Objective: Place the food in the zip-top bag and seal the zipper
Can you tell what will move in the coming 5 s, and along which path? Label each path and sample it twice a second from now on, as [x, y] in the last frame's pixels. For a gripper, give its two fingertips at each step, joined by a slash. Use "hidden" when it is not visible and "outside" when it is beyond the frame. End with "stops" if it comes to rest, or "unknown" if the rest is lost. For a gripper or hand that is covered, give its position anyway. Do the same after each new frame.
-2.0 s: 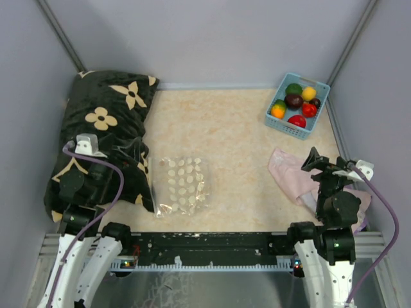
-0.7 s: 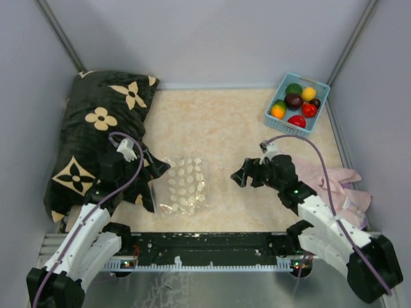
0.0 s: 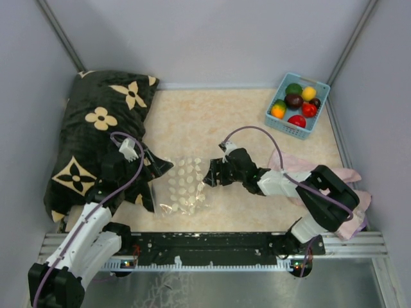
clear dotted zip-top bag: [180, 185] [186, 184] [203, 174] [213, 168] [213, 168] [213, 168] [213, 169] [214, 169] [216, 172] [219, 177] [218, 178]
robot's left gripper: [159, 169]/[172, 164] [163, 171]/[175, 166] [168, 175]/[179, 170] [172, 175]/[182, 170] [170, 173]/[181, 168] [167, 173]/[178, 168] [167, 174]/[178, 169] [168, 176]/[179, 170] [176, 177]/[186, 172] [183, 177]/[192, 170] [181, 173]/[191, 167]
robot's right gripper: [204, 180]/[215, 177] [216, 176]/[216, 176] [239, 168]/[240, 168] [233, 162]/[246, 158] [204, 168]/[218, 161] [193, 172]/[207, 165] [196, 171]/[204, 167] [204, 171]/[204, 171] [206, 171]/[206, 171] [207, 176]/[207, 176] [200, 184]/[212, 176]

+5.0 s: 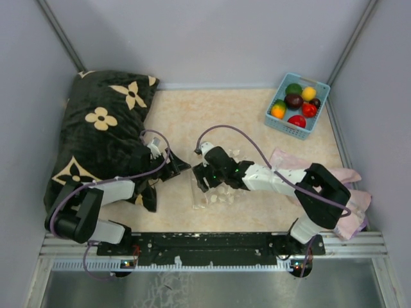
clear dotted zip-top bag: [218, 178] [215, 179] [216, 180] [217, 181] [212, 177] [211, 178] [210, 177] [208, 173] [204, 167] [205, 164] [207, 163]
robot's left gripper: [180, 172]/[190, 166] [173, 173]/[184, 166] [172, 170]/[183, 164] [176, 172]/[185, 167] [178, 170]/[184, 166] [179, 172]/[184, 168] [185, 174]/[189, 171] [191, 173]/[191, 173] [190, 166]/[190, 166] stops
robot's right gripper: [198, 185]/[211, 176] [193, 196]/[207, 186] [199, 186]/[201, 185] [204, 189]/[204, 189] [198, 183]/[198, 183] [197, 184]/[197, 183] [196, 182]/[196, 182] [197, 179]/[199, 177] [192, 178]/[201, 171] [190, 179]/[201, 171] [202, 170]/[214, 163]

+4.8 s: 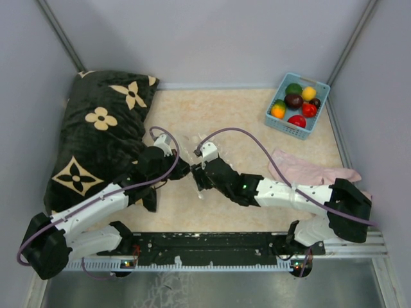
clear dotted zip-top bag: [206, 163] [208, 163] [211, 162] [211, 160] [209, 156] [194, 142] [183, 136] [184, 139] [188, 143] [192, 147] [191, 148]
robot's left gripper: [193, 167]/[193, 167] [193, 168]/[193, 168] [195, 169]/[195, 169] [195, 168]/[195, 168] [195, 165]/[195, 165] [193, 153]/[193, 153] [173, 133]/[173, 133] [178, 132]/[178, 132] [192, 140]/[192, 140] [199, 148]/[199, 148] [198, 148]/[198, 148]
robot's right gripper: [194, 176]/[206, 168] [203, 169]/[216, 163] [196, 174]/[210, 165] [202, 176]/[217, 167] [209, 167]/[224, 160] [203, 150]/[213, 145] [195, 134]/[196, 134] [208, 148]/[208, 148] [209, 152]/[218, 151] [203, 137]/[213, 136] [211, 147]/[218, 147]

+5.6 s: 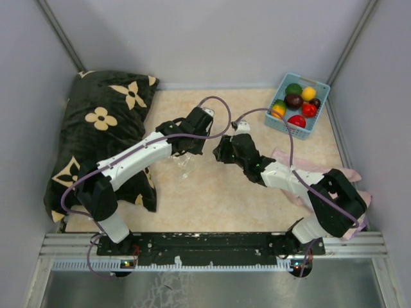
clear dotted zip-top bag: [190, 149] [190, 148] [190, 145] [192, 144] [195, 143] [191, 144] [185, 143] [180, 140] [177, 138] [176, 136] [175, 135]
robot's left gripper: [197, 149]/[197, 149] [198, 149]/[198, 149] [188, 139]/[188, 139] [183, 138]/[183, 138] [186, 142]/[186, 142] [185, 141]/[185, 141] [180, 138]/[180, 138] [179, 139]/[179, 139] [177, 139]/[177, 139] [175, 136]/[175, 136] [173, 134]/[173, 134]
robot's right gripper: [214, 150]/[221, 150] [202, 143]/[211, 144] [206, 150]/[211, 151] [207, 147]/[216, 147] [202, 141]/[214, 139] [204, 142]/[217, 141] [200, 145]/[213, 144] [197, 142]/[211, 140] [223, 137]/[240, 135] [273, 103]/[291, 108] [286, 105]/[303, 110]

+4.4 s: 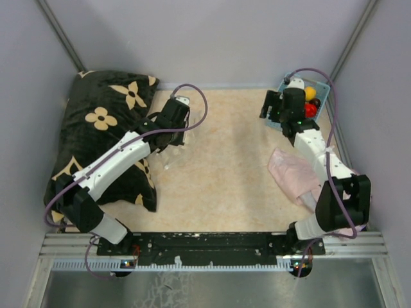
clear dotted zip-top bag: [177, 137] [175, 135] [174, 135] [174, 135] [175, 136] [176, 136] [177, 137] [179, 137] [179, 139] [180, 143] [176, 148]
red apple: hidden [297, 122] [296, 122] [296, 121] [297, 121] [294, 118] [268, 124] [231, 131] [206, 133] [197, 134] [197, 139]
robot's left gripper: [176, 138]/[176, 138] [173, 134]/[173, 134] [173, 134]/[173, 134] [174, 134]/[174, 134] [175, 135]/[175, 135] [177, 135]/[177, 135] [178, 136]/[178, 136] [180, 137]/[180, 137] [182, 138]/[182, 138] [186, 139]/[186, 139] [187, 138]/[187, 138]
robot's right gripper: [263, 109]/[281, 112] [284, 103]/[301, 108] [288, 116]/[307, 120] [287, 123]/[305, 127] [289, 123]/[306, 127] [294, 112]/[312, 116] [262, 116]/[281, 118] [223, 132]/[241, 127] [192, 139]/[205, 124] [183, 141]/[193, 126] [186, 140]/[197, 127]

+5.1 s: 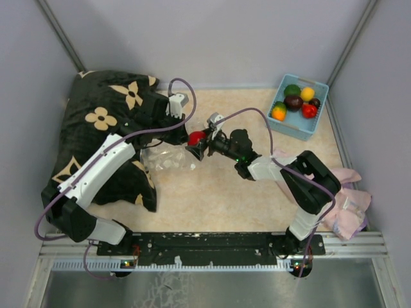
clear dotted zip-top bag: [175, 149] [175, 151] [189, 152] [205, 155] [216, 157] [209, 152] [196, 139] [189, 132] [182, 133] stops
red apple: [197, 140] [200, 141] [209, 144] [219, 152] [217, 163] [206, 166] [190, 152] [184, 145] stops
robot's left gripper: [190, 139]/[190, 139] [196, 143]/[196, 143] [214, 149]/[214, 149] [221, 156]/[221, 156] [216, 153]/[216, 153] [208, 145]/[208, 145] [188, 129]/[188, 129] [179, 127]/[179, 127] [180, 133]/[180, 133] stops
robot's right gripper: [186, 146]/[198, 133] [184, 149]/[194, 136] [200, 154]/[211, 138] [213, 162]/[226, 146] [213, 159]/[228, 141] [210, 149]/[226, 131] [206, 138]/[223, 122] [228, 111]/[250, 103] [274, 108]/[294, 114] [279, 104]/[294, 111] [275, 113]/[287, 119]

